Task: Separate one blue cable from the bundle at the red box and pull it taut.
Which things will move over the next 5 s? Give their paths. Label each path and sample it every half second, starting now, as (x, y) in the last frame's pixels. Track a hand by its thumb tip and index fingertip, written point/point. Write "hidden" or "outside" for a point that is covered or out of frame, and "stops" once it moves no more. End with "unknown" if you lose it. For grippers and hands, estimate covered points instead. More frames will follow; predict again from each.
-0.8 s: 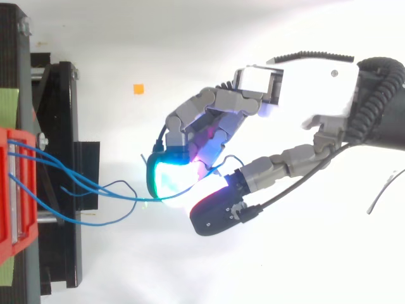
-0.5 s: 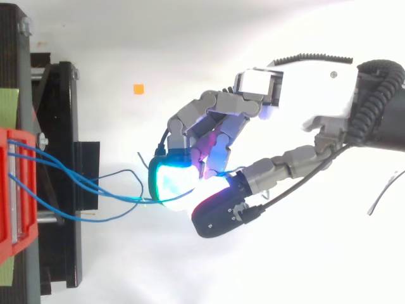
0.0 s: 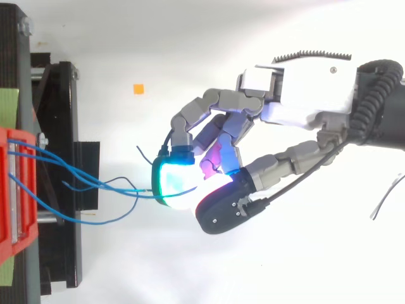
long blue cable: (146, 197) (152, 201) (152, 200) (152, 199) (151, 197) (152, 195) (155, 194) (158, 195) (162, 196) stops
five-fingered robot hand: (199, 216)/(178, 204) (202, 219)/(183, 208) (201, 213)/(181, 207) (199, 206)/(180, 205) (197, 203)/(177, 203) (197, 205)/(178, 203) (198, 206)/(180, 204) (200, 206)/(183, 204) (203, 205)/(186, 205) stops

